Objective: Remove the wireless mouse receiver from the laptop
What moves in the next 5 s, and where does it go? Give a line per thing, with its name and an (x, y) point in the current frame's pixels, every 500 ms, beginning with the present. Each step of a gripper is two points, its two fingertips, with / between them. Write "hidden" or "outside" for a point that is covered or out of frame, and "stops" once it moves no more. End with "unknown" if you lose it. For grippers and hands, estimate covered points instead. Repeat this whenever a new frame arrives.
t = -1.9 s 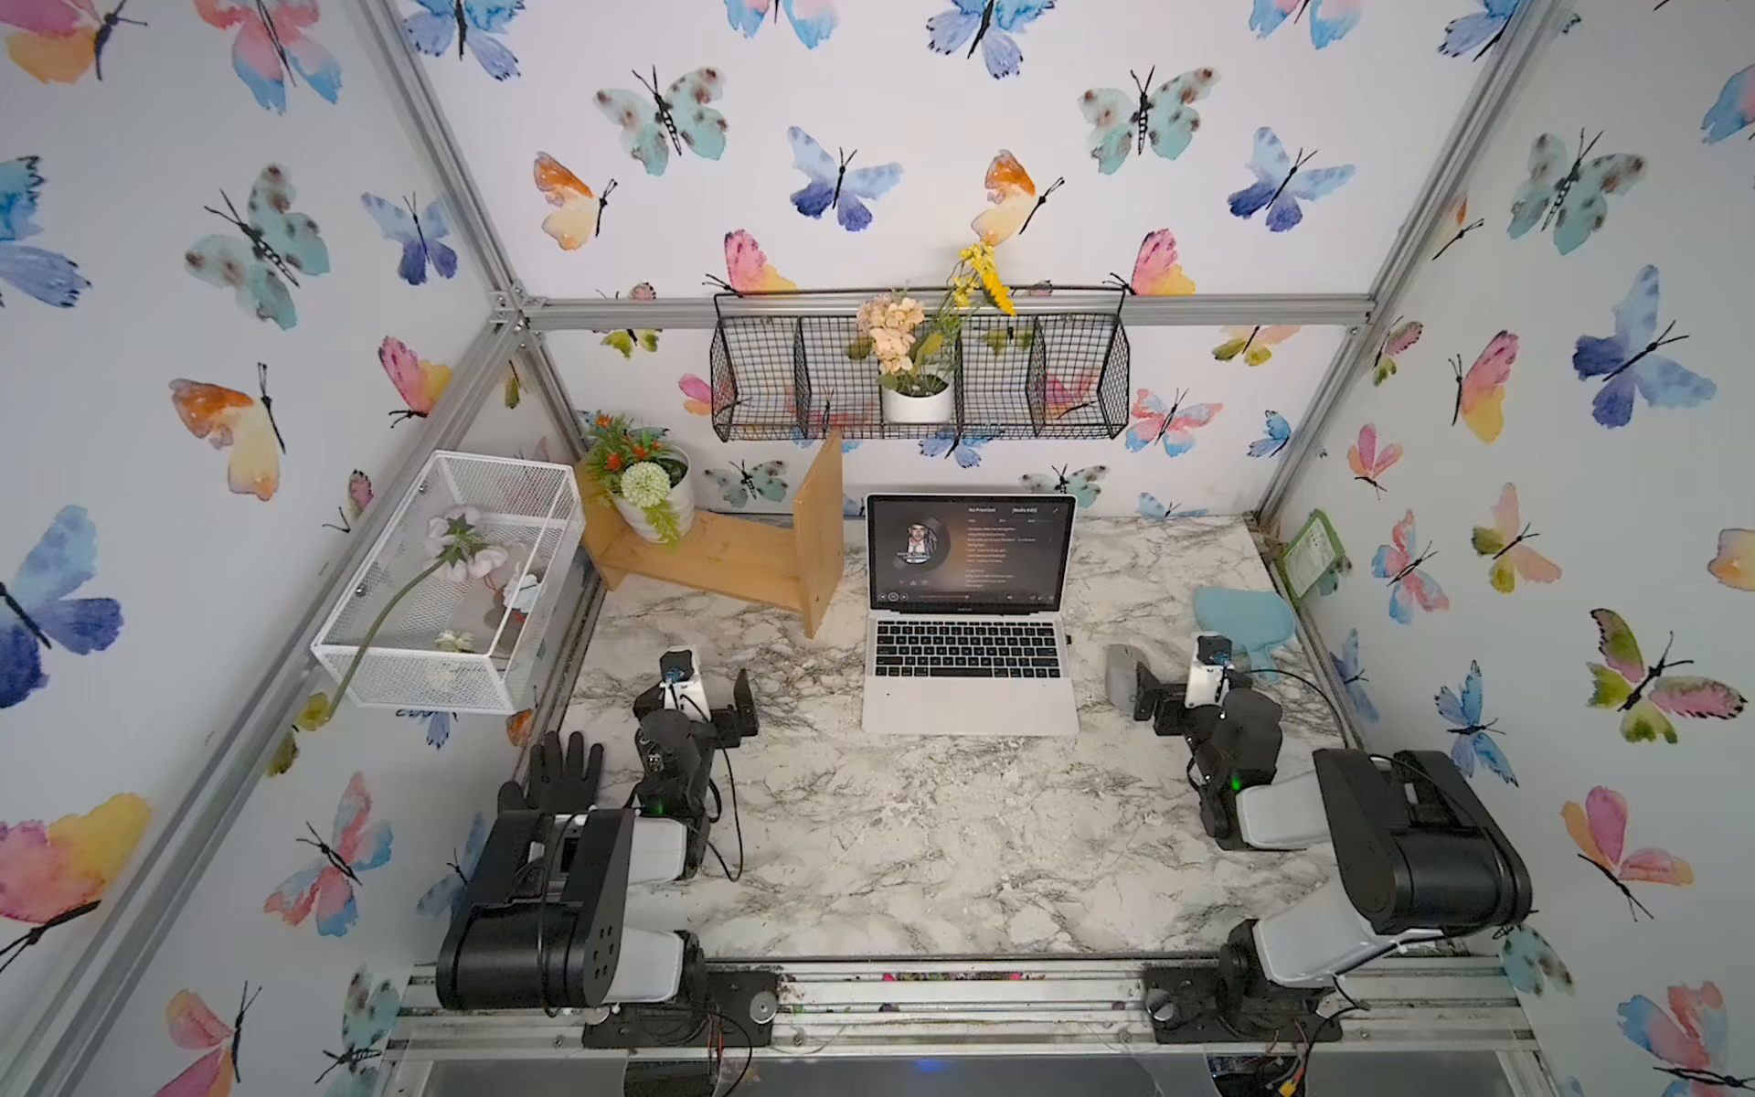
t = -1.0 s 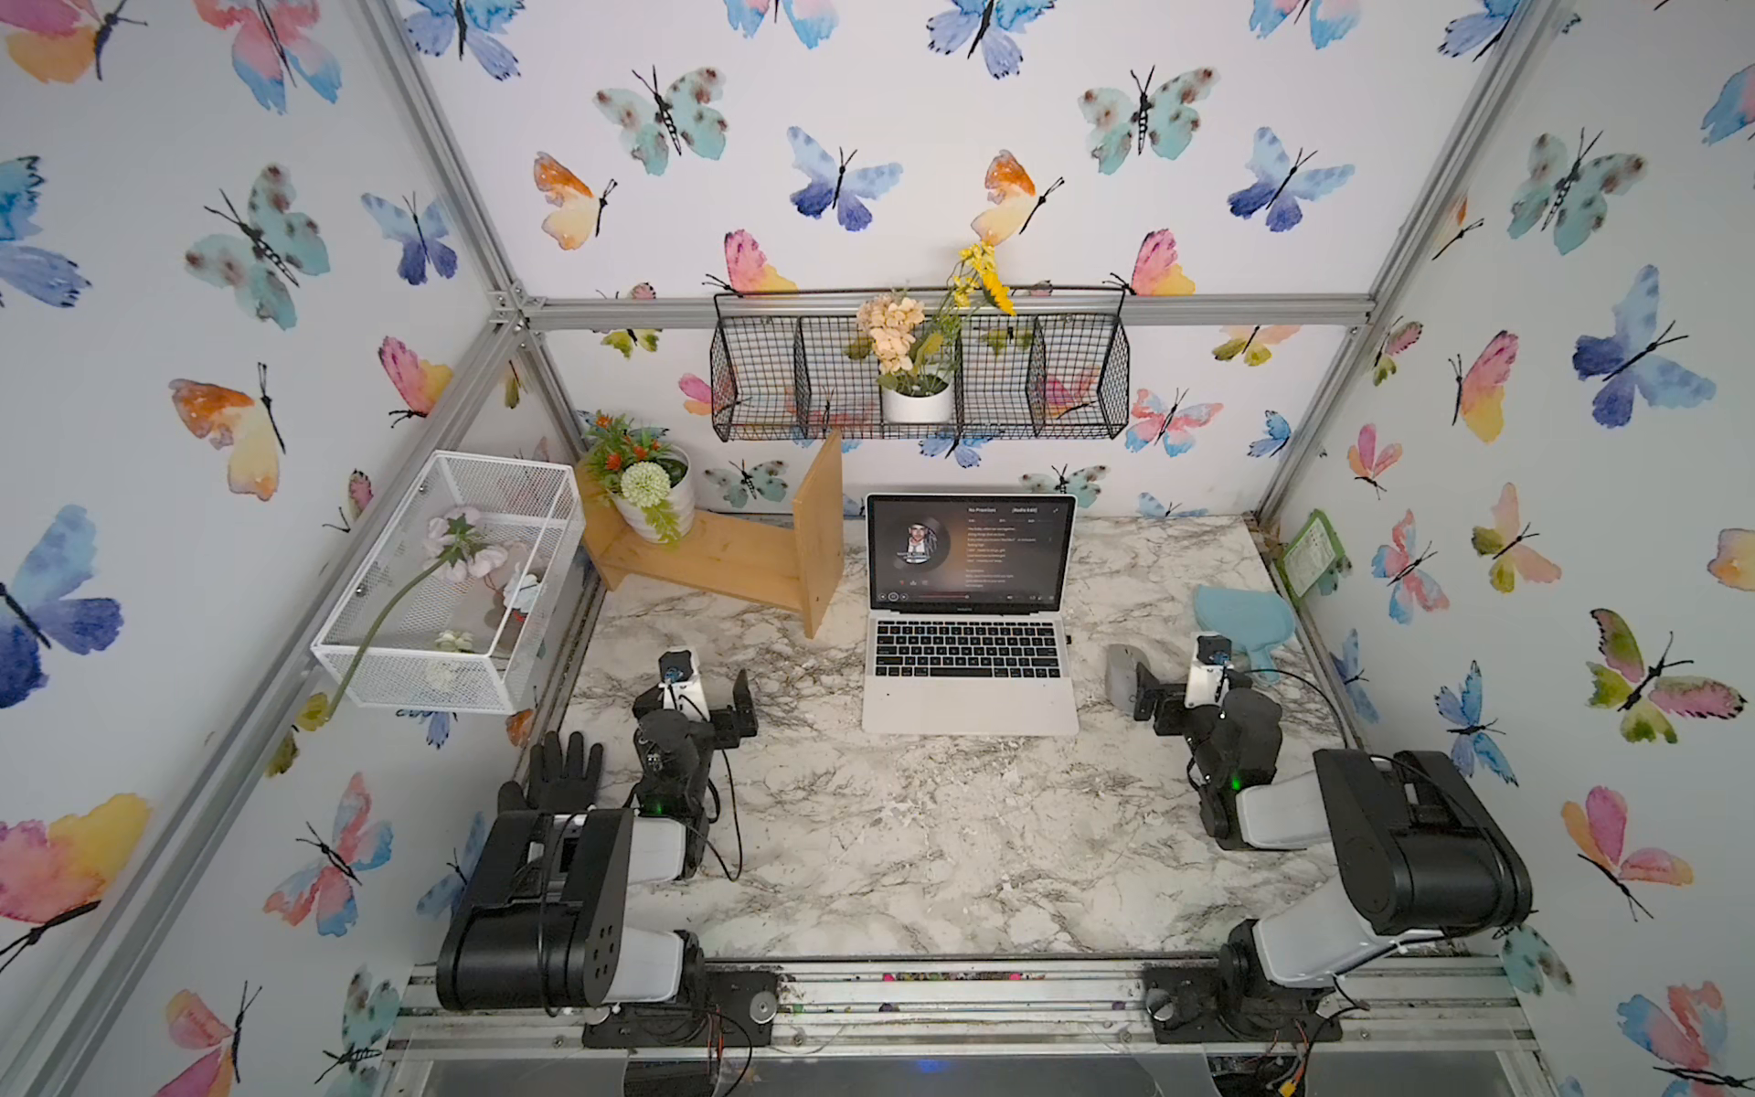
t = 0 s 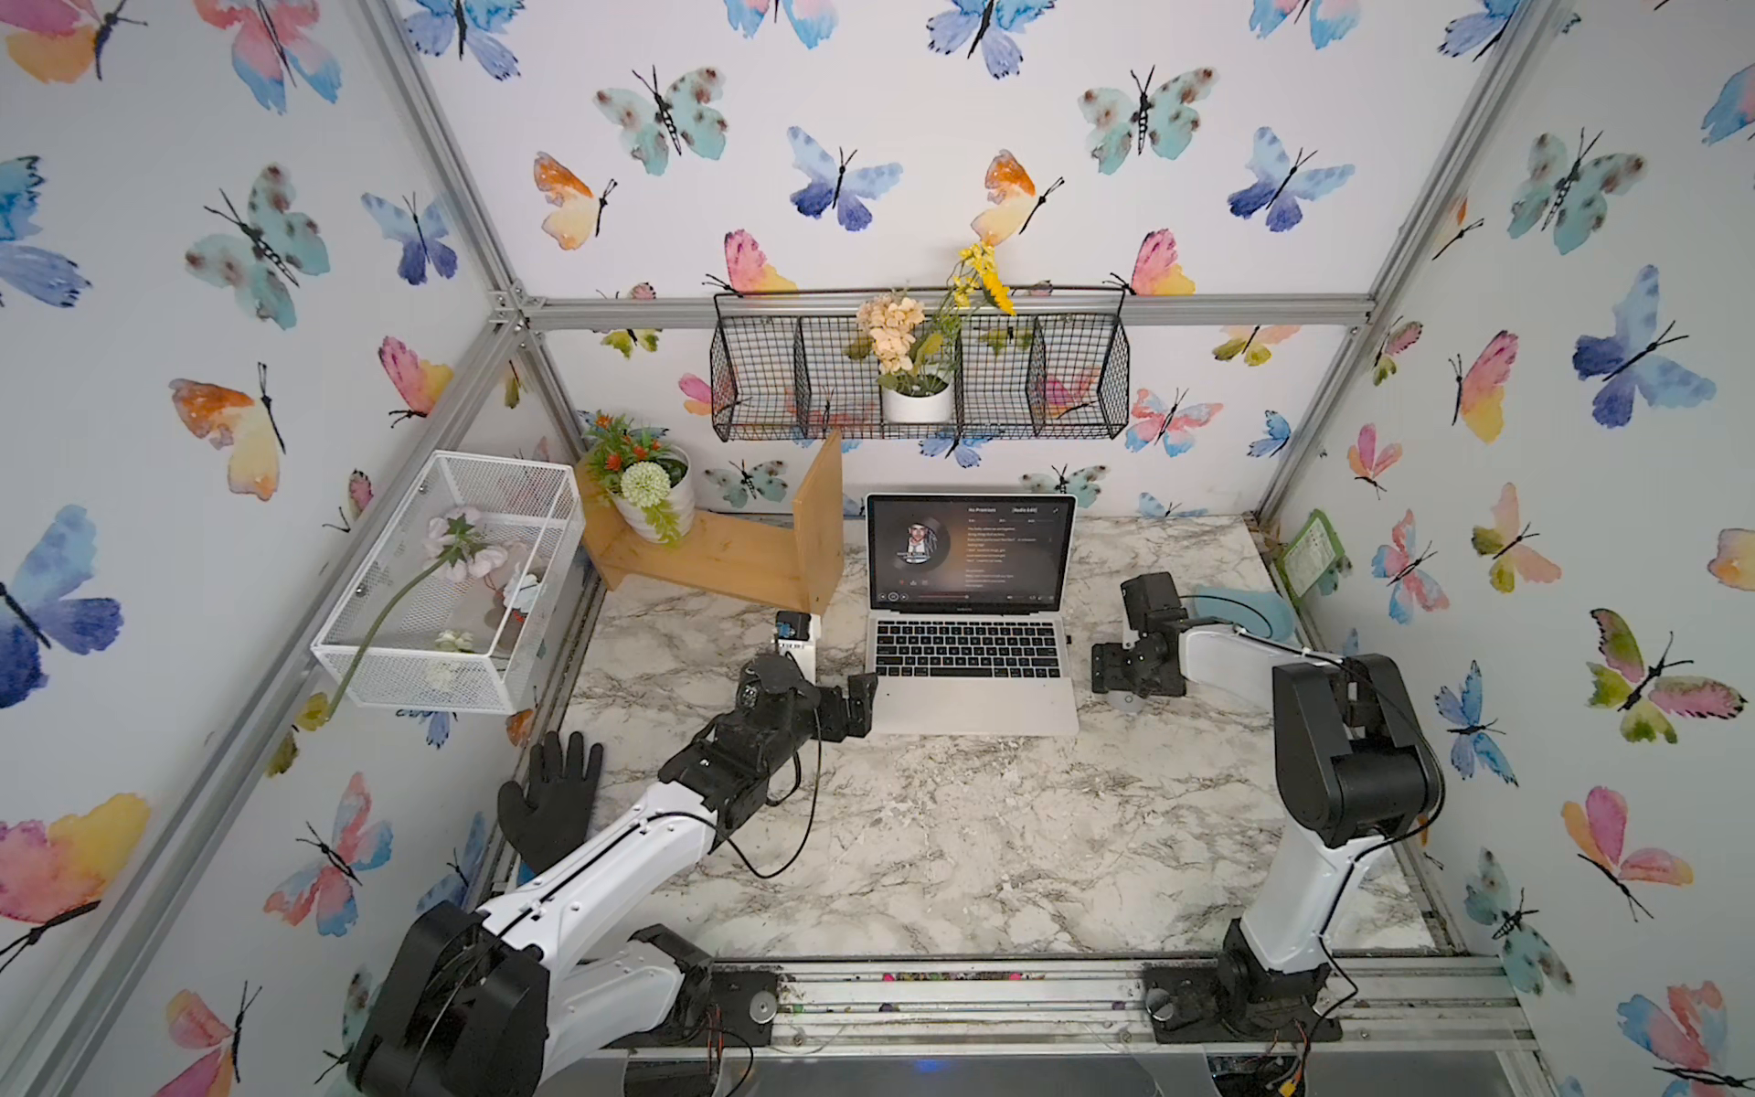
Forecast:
gray wireless mouse: (1127, 677) hidden (960, 699) (955, 723) (947, 767) (946, 776) (948, 774) (951, 772) (938, 755) (902, 725) (899, 779)
robot's left gripper: (809, 672)/(874, 679) (804, 668)/(871, 673) (822, 703)/(878, 747) (903, 707)/(928, 790) (929, 723)/(944, 814) (957, 749)/(962, 813) (959, 758)/(961, 801) (959, 745)/(963, 787) (950, 748)/(956, 786) (894, 704)/(908, 722) (899, 772)/(913, 774)
robot's right gripper: (1101, 676)/(1155, 678) (1108, 680)/(1152, 682) (1011, 641)/(1033, 634) (966, 752)/(955, 737) (956, 784)/(937, 773) (953, 788)/(934, 777) (958, 788)/(941, 777) (956, 773)/(944, 758) (945, 726)/(952, 683) (1088, 618)/(1129, 558) (1108, 686)/(1118, 624)

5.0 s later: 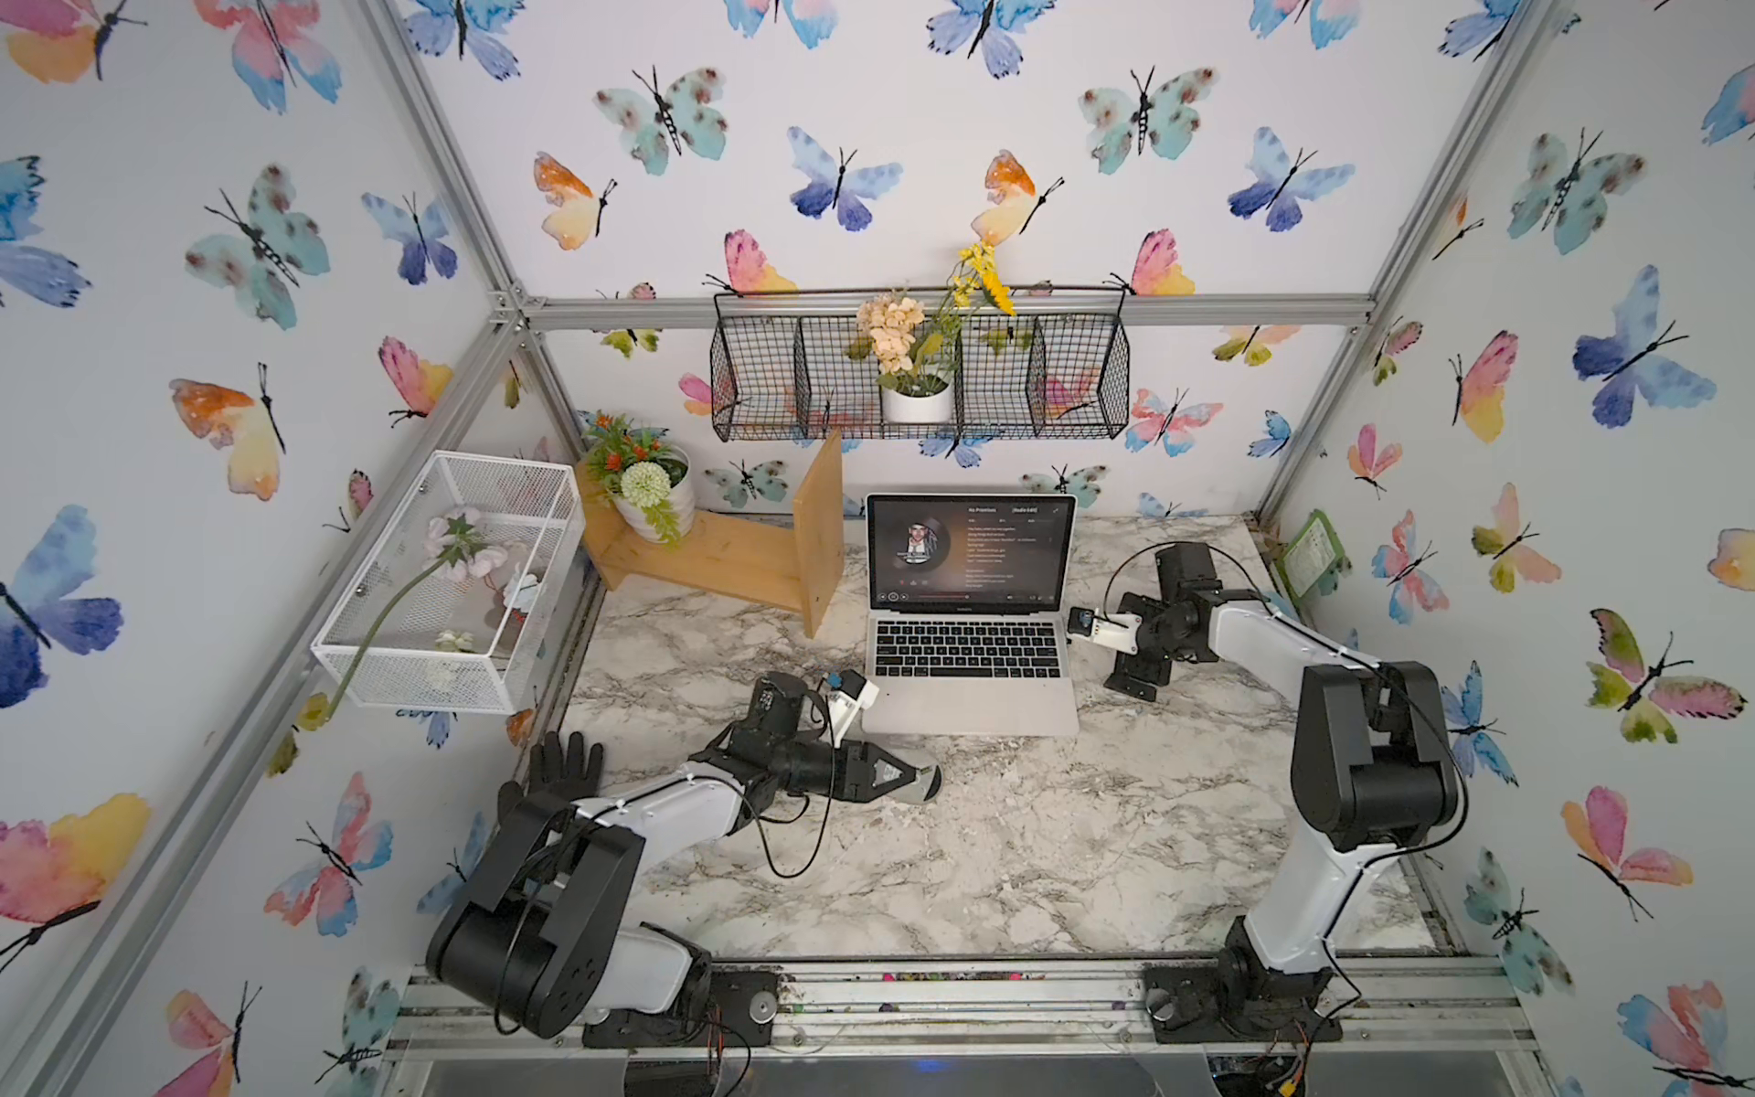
robot's left gripper: (899, 772)/(913, 774) (906, 792)/(919, 792) (909, 787)/(922, 786) (909, 785)/(924, 785) (911, 783)/(927, 784) (907, 787)/(928, 788) (898, 775)/(923, 777) (895, 752)/(922, 758) (880, 713)/(910, 720) (843, 693)/(870, 693) (845, 684)/(860, 684)
robot's right gripper: (1108, 686)/(1118, 624) (1102, 647)/(1101, 602) (1079, 660)/(1075, 620) (1070, 662)/(1067, 632) (1067, 650)/(1065, 632) stops

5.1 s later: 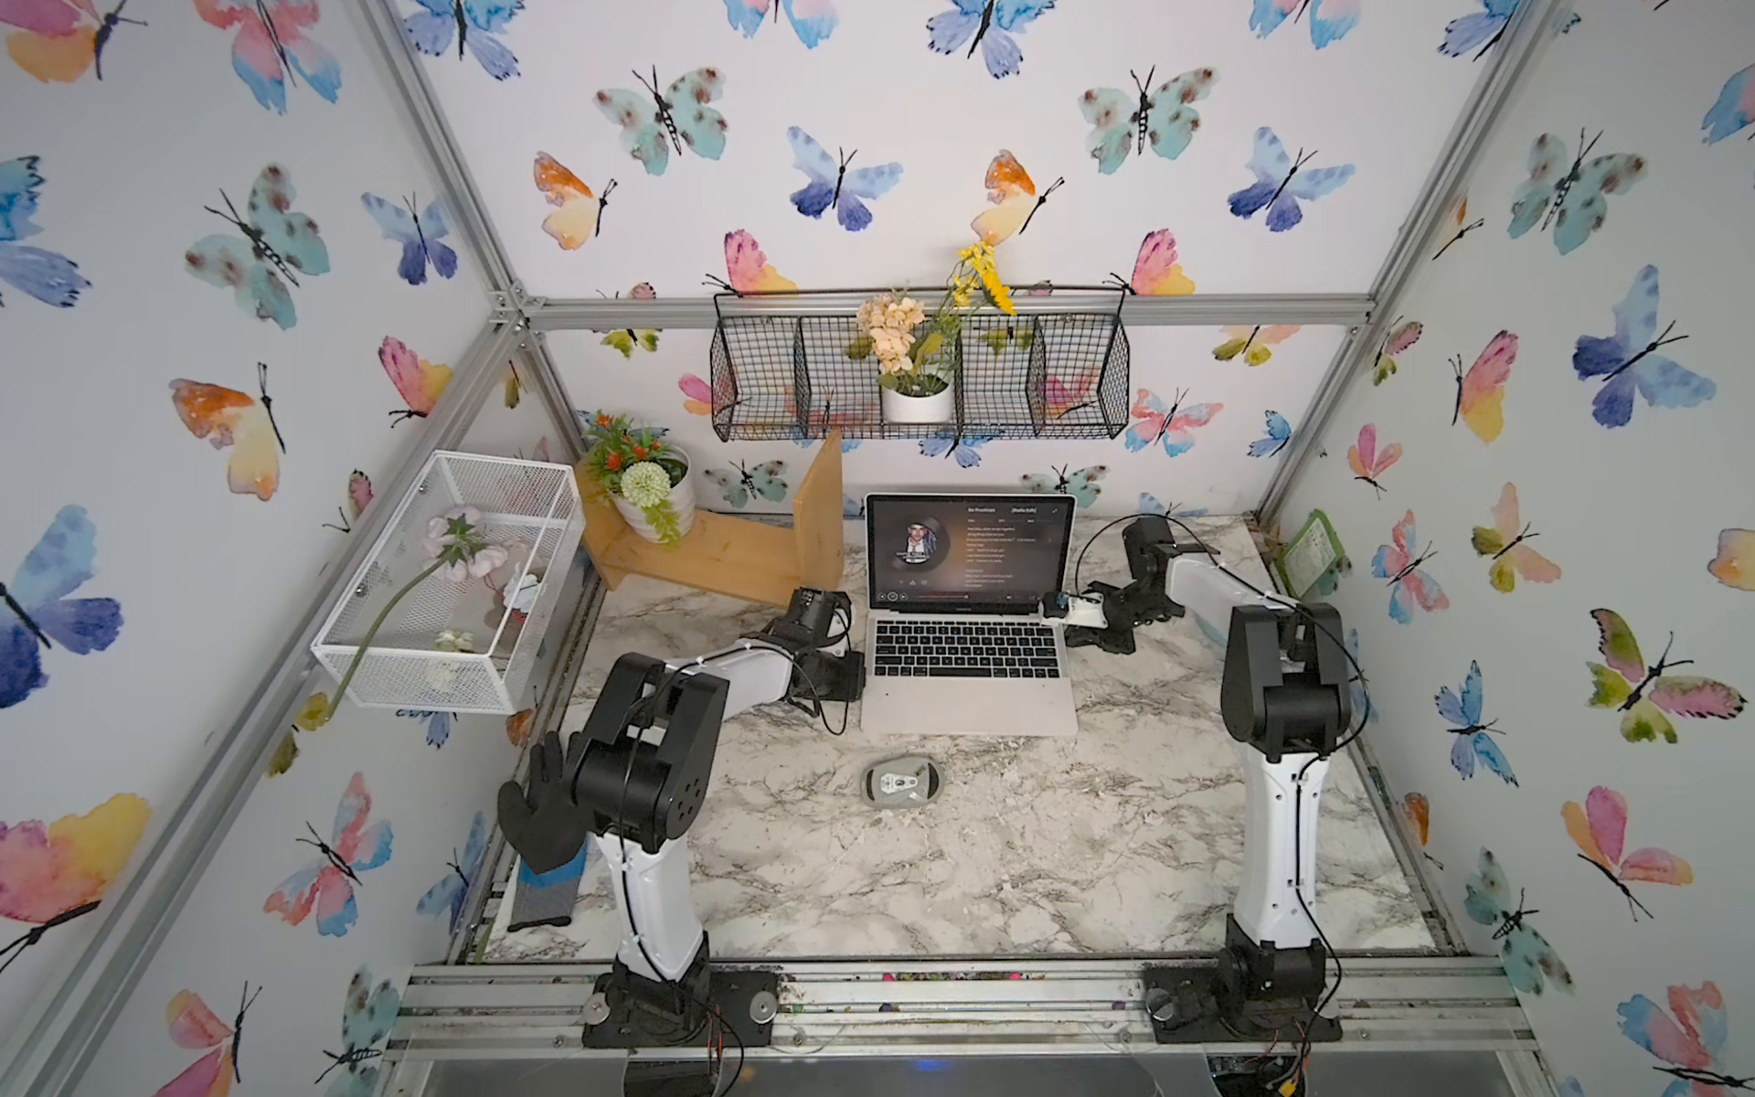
small USB mouse receiver: (1067, 639) (1067, 639) (1086, 639) (1071, 603) (982, 653) (908, 661) stops
robot's left gripper: (853, 682)/(865, 683) (859, 681)/(870, 682) (857, 681)/(868, 682) (803, 608)/(834, 605) (854, 637)/(863, 636) (894, 659)/(899, 660) stops
robot's right gripper: (1071, 645)/(1070, 637) (1074, 645)/(1073, 637) (1098, 645)/(1097, 637) (1082, 604)/(1082, 594) (978, 668)/(976, 656) (921, 665)/(921, 653) (916, 660)/(917, 648) stops

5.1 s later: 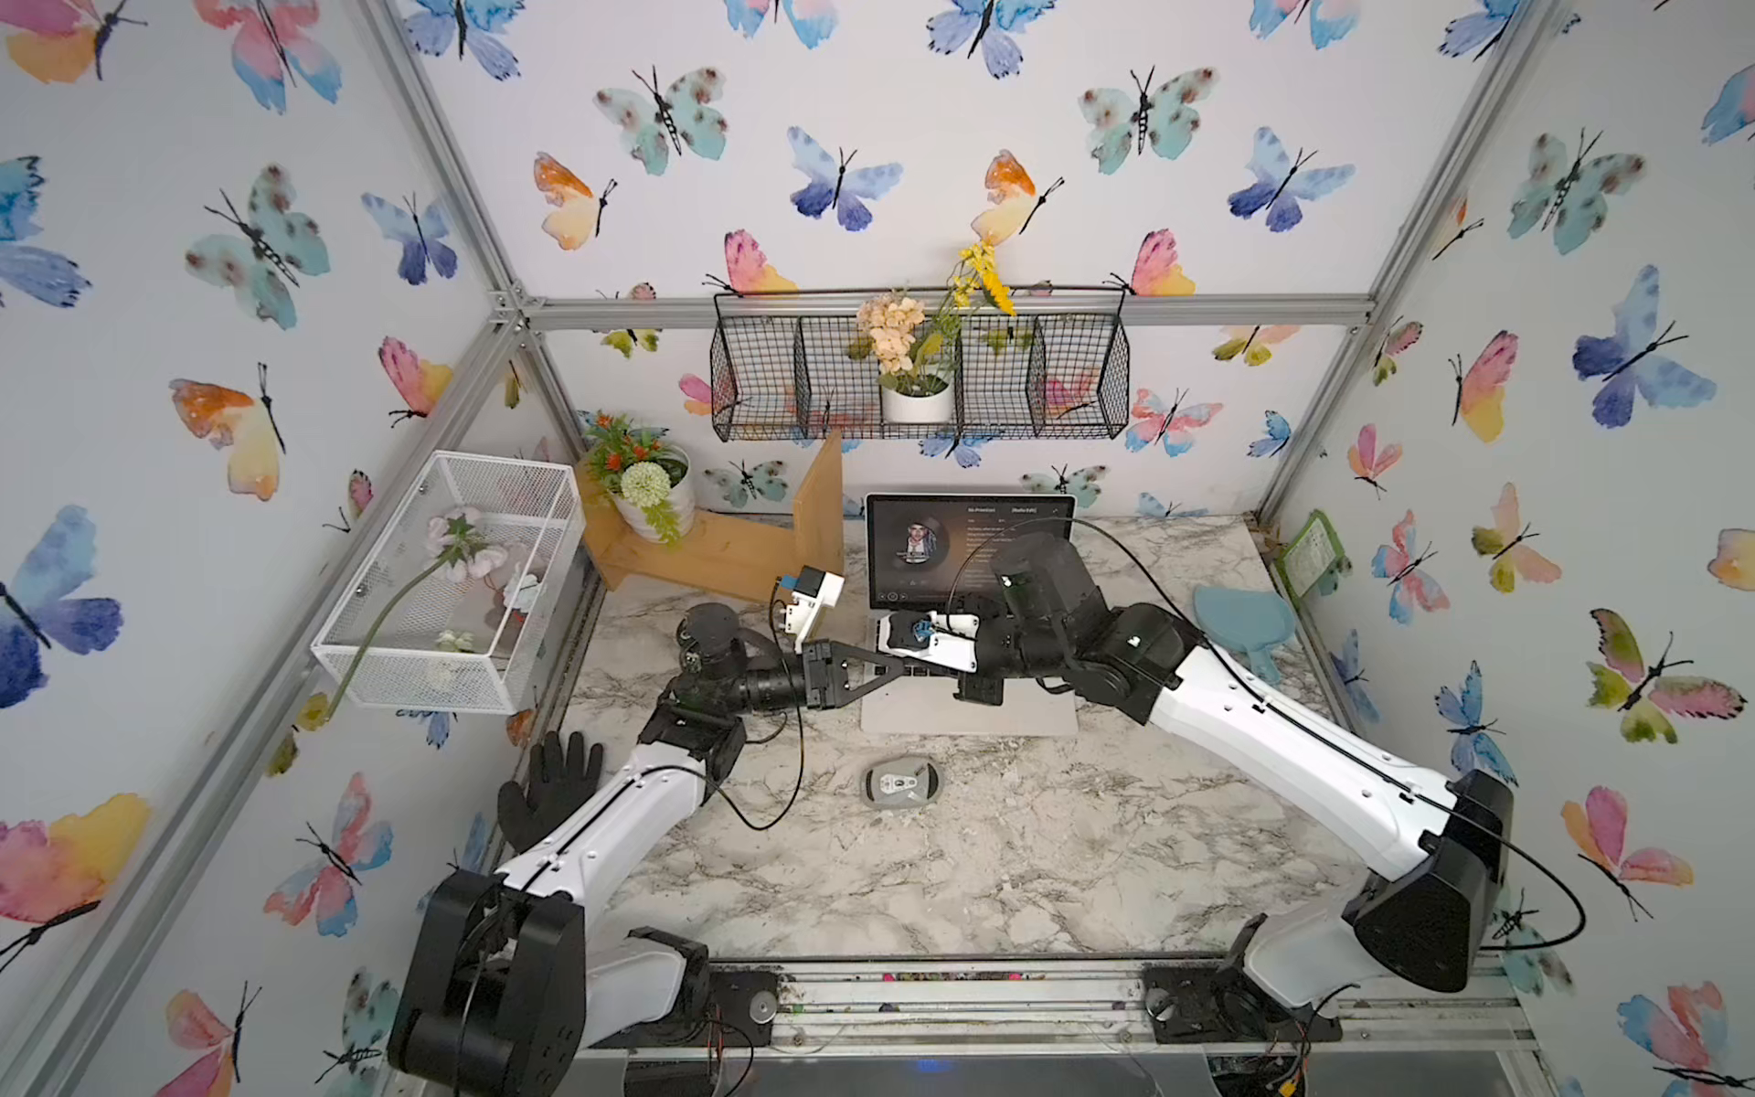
small USB mouse receiver: (905, 666) (905, 666) hidden hidden hidden hidden hidden (919, 654) (922, 628) stops
robot's left gripper: (903, 668)/(903, 667) (902, 662)/(904, 662) (903, 661)/(906, 659) (904, 663)/(907, 662) (912, 668)/(913, 668) (909, 669)/(910, 668) (908, 667)/(909, 667) (913, 655)/(914, 655) (913, 622)/(913, 622) stops
robot's right gripper: (906, 660)/(907, 648) (911, 658)/(912, 646) (918, 673)/(918, 661) (918, 675)/(918, 663) (918, 672)/(919, 661) (915, 669)/(916, 659) (914, 663)/(916, 650) (1075, 499)/(1115, 484) (964, 645)/(973, 633) (953, 626)/(954, 617) (924, 628)/(926, 623)

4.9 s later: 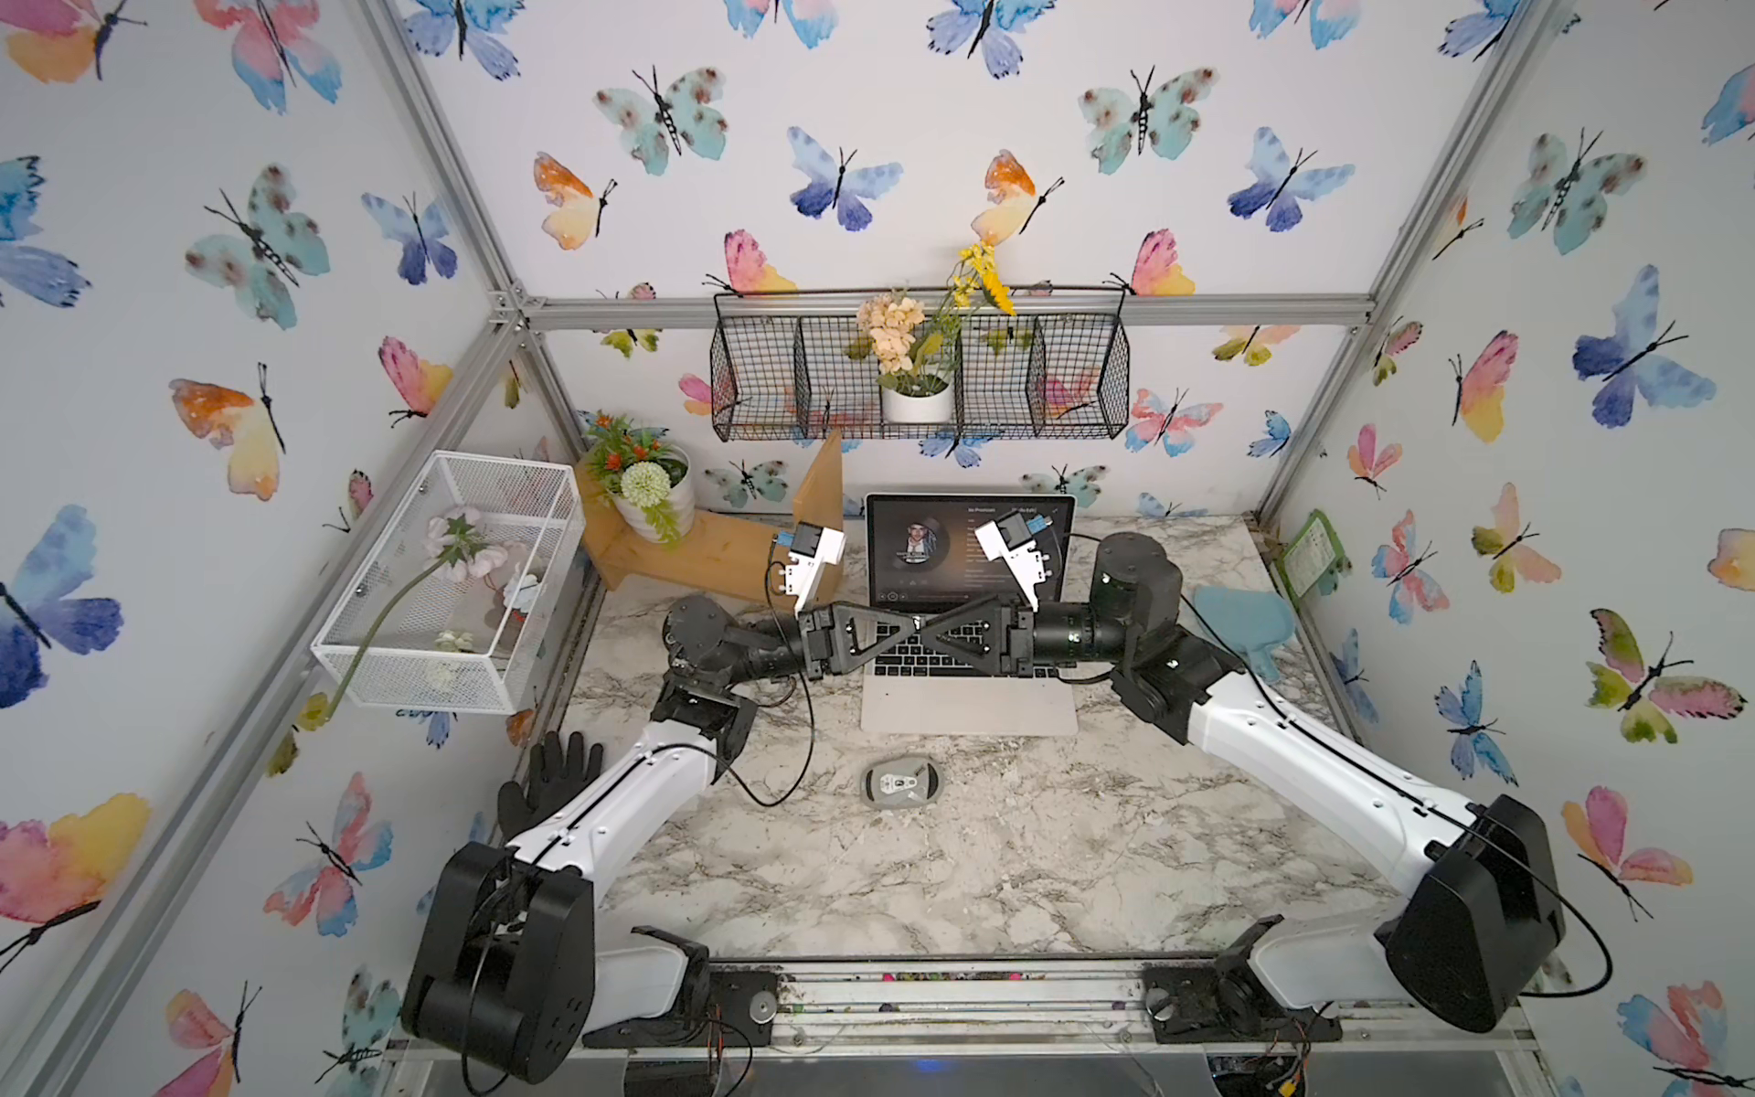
robot's left gripper: (913, 623)/(913, 623) (912, 624)/(912, 624) (912, 625)/(912, 626) (911, 628)/(912, 628) (910, 627)/(910, 628) (909, 627)/(909, 627) (909, 627)/(909, 628) (908, 626)/(909, 627) (903, 623)/(905, 630) (849, 634)/(862, 638) (837, 762)/(858, 747)
robot's right gripper: (924, 634)/(926, 628) (916, 617)/(917, 612) (915, 618)/(916, 615) (914, 621)/(916, 619) (912, 621)/(914, 620) (912, 623)/(915, 621) (914, 623)/(915, 623) (914, 623)/(915, 622) (916, 625)/(917, 624) (933, 619)/(934, 617) (937, 731)/(938, 726)

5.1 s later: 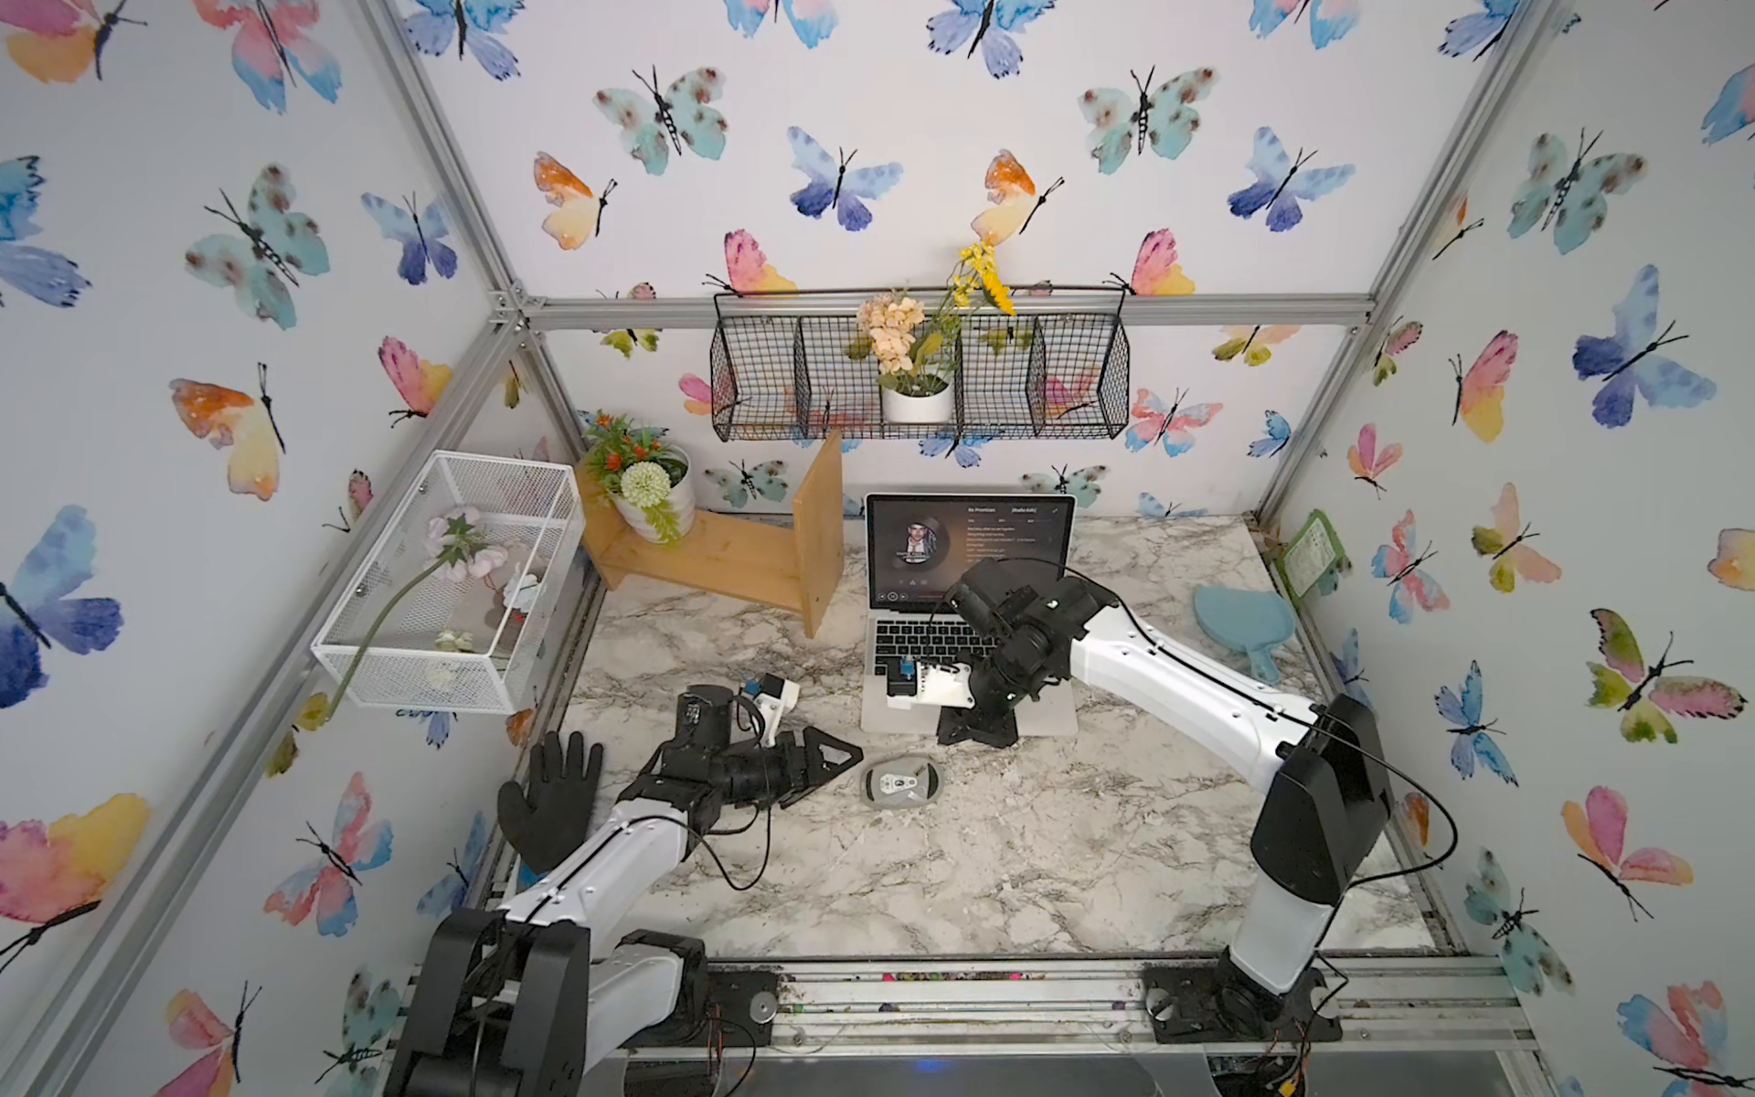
robot's left gripper: (840, 771)/(863, 756) (857, 795)/(881, 780) (867, 775)/(891, 765) (866, 775)/(891, 765) (863, 779)/(890, 770) (866, 779)/(892, 770) (874, 781)/(898, 772) (886, 786)/(906, 779) (886, 785)/(907, 778) (863, 787)/(889, 777) (864, 800)/(888, 789)
robot's right gripper: (943, 742)/(942, 736) (937, 760)/(935, 755) (958, 772)/(957, 767) (959, 744)/(958, 738) (935, 759)/(934, 755) (927, 787)/(927, 783) (935, 790)/(935, 786) (938, 789)/(938, 785) (939, 790)/(939, 786) (926, 763)/(926, 759) (915, 756)/(915, 753)

